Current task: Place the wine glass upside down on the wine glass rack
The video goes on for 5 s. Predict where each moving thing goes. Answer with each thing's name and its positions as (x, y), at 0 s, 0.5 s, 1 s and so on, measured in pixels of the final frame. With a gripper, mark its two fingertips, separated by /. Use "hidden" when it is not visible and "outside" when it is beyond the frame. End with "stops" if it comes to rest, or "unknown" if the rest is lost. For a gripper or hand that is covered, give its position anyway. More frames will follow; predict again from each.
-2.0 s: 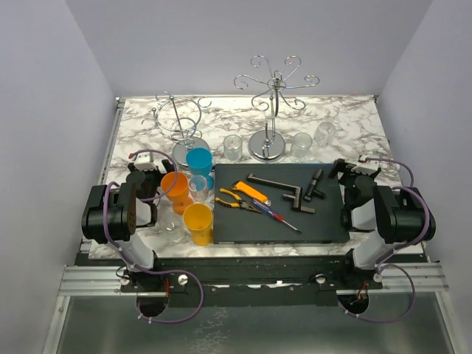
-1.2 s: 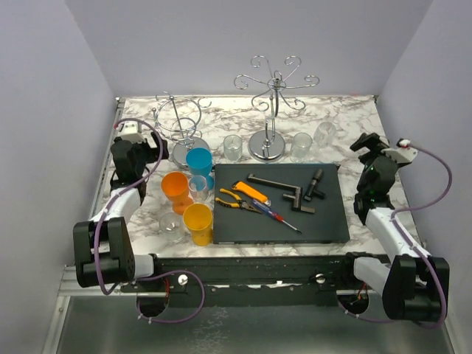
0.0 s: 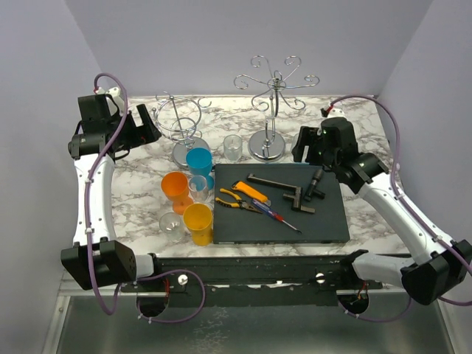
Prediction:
clear ribbed wine glass: (300, 148) hidden hidden (300, 148) (300, 148) (300, 148) (300, 148) (300, 148) (300, 148) (300, 149) (292, 158)
robot's left gripper: (135, 141)/(160, 133) (139, 142)/(163, 135) (140, 143)/(164, 136) (142, 143)/(166, 138) (144, 144)/(168, 139) (145, 145)/(169, 140) (145, 144)/(168, 141) (145, 144)/(169, 141) (145, 143)/(169, 140) (145, 143)/(166, 139) (145, 140)/(161, 136)
robot's right gripper: (295, 150)/(316, 151) (287, 153)/(303, 150) (285, 149)/(301, 145) (286, 154)/(300, 150) (290, 146)/(305, 142) (292, 146)/(310, 141) (293, 145)/(305, 141) (295, 145)/(301, 143) (292, 162)/(301, 159) (297, 156)/(297, 156) (294, 152)/(294, 152)

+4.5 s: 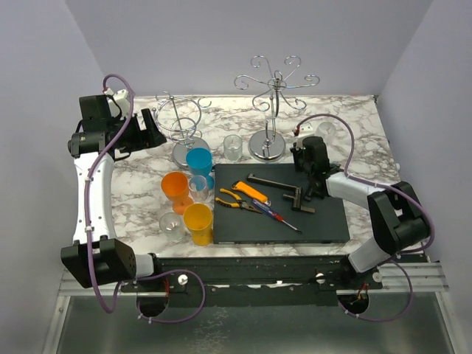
clear ribbed wine glass: (300, 149) (292, 158) (283, 167) (279, 168) (277, 164) (276, 161) (276, 160) (276, 160) (276, 160) (271, 153) (256, 141)
short chrome ring rack: (181, 131) (182, 130) (182, 129) (182, 129) (182, 129) (182, 129) (181, 129) (176, 128) (171, 127) stops
robot's left gripper: (145, 143)/(165, 139) (146, 140)/(161, 136) (147, 133)/(162, 129) (136, 123)/(158, 117) (158, 102)/(183, 102) (166, 101)/(188, 103) (174, 97)/(177, 98) (166, 93)/(169, 94) (157, 92)/(161, 93) (132, 87)/(162, 92) (153, 93)/(182, 105)
robot's right gripper: (297, 156)/(297, 156) (293, 152)/(293, 152) (285, 172)/(285, 172) (280, 176)/(280, 176) (280, 174)/(280, 174) (278, 168)/(278, 168) (279, 168)/(279, 168) (279, 168)/(279, 168) (278, 168)/(278, 168) (274, 159)/(274, 159) (258, 147)/(258, 147)

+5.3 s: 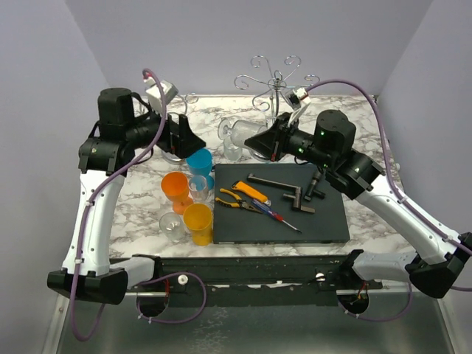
clear ribbed wine glass: (242, 133) (237, 133) (235, 135) (232, 140) (224, 148) (219, 153) (219, 153) (222, 152) (246, 141) (279, 134) (297, 129)
robot's left gripper: (185, 129)/(205, 142) (208, 140)/(222, 152) (212, 135)/(218, 141) (217, 136)/(219, 137) (207, 128)/(208, 130) (207, 126)/(208, 129) (211, 129)/(211, 132) (214, 128)/(215, 132) (211, 107)/(221, 143) (206, 90)/(227, 118) (214, 92)/(235, 112)
robot's right gripper: (247, 141)/(247, 141) (239, 140)/(239, 140) (237, 143)/(237, 143) (236, 146)/(236, 146) (236, 160)/(252, 153) (222, 163)/(236, 152) (217, 173)/(225, 160) (219, 175)/(224, 165) (235, 164)/(245, 153) (276, 155)/(292, 147) (297, 140)/(315, 134)

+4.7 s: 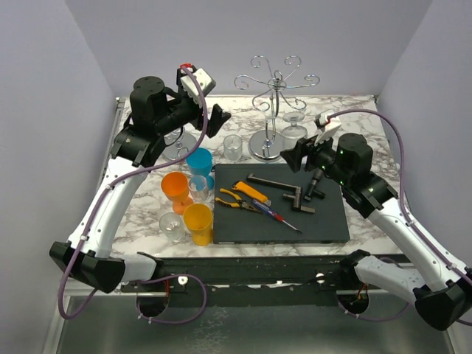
clear ribbed wine glass: (294, 133) (299, 126) (304, 120) (306, 115) (294, 117) (282, 119) (273, 117) (265, 115) (258, 114) (256, 116) (258, 119)
robot's left gripper: (209, 90)/(231, 114) (215, 92)/(236, 111) (221, 93)/(240, 110) (218, 93)/(237, 108) (212, 84)/(231, 97) (211, 79)/(231, 94) (215, 79)/(233, 96) (219, 84)/(234, 99) (222, 84)/(236, 99) (224, 81)/(237, 95) (227, 78)/(241, 90)
robot's right gripper: (284, 150)/(301, 143) (304, 137)/(322, 132) (301, 134)/(317, 128) (300, 128)/(316, 122) (294, 132)/(309, 124) (270, 139)/(284, 131) (262, 131)/(277, 124) (255, 127)/(270, 121) (246, 125)/(262, 120) (243, 128)/(259, 121) (247, 133)/(263, 126)

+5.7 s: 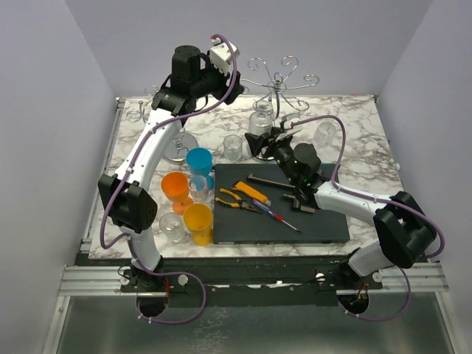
robot's left gripper: (229, 76)/(243, 88) (229, 77)/(243, 88) (231, 76)/(244, 86) (231, 75)/(244, 85) (228, 74)/(246, 87) (222, 62)/(244, 75) (223, 91)/(239, 101) (230, 87)/(245, 96) (234, 82)/(248, 91) (237, 76)/(251, 85) (233, 71)/(252, 84)
robot's right gripper: (249, 132)/(266, 126) (247, 130)/(264, 123) (253, 131)/(270, 124) (251, 137)/(274, 128) (271, 137)/(296, 129) (282, 77)/(311, 75) (305, 60)/(330, 62) (300, 75)/(316, 76) (307, 80)/(315, 81) (308, 93)/(315, 93) (310, 68)/(331, 69)

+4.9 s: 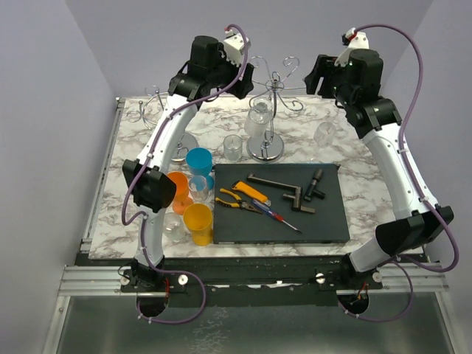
clear long-stemmed wine glass: (322, 139) (322, 139) (322, 139) (322, 139) (322, 139) (322, 139) (322, 139) (322, 139) (323, 136) (330, 130) (350, 126)
robot's left gripper: (234, 74)/(252, 86) (228, 66)/(248, 79) (223, 79)/(240, 91) (229, 75)/(243, 84) (228, 71)/(246, 83) (205, 68)/(229, 81) (178, 93)/(204, 100) (174, 102)/(199, 107) (174, 102)/(199, 107) (175, 98)/(200, 103) (181, 85)/(204, 95)
robot's right gripper: (308, 78)/(328, 80) (300, 67)/(319, 67) (302, 74)/(314, 75) (307, 80)/(317, 80) (309, 82)/(328, 84) (343, 93)/(363, 100) (330, 120)/(349, 127) (330, 128)/(345, 133) (328, 133)/(335, 136) (347, 128)/(348, 128) (377, 133)/(379, 134)

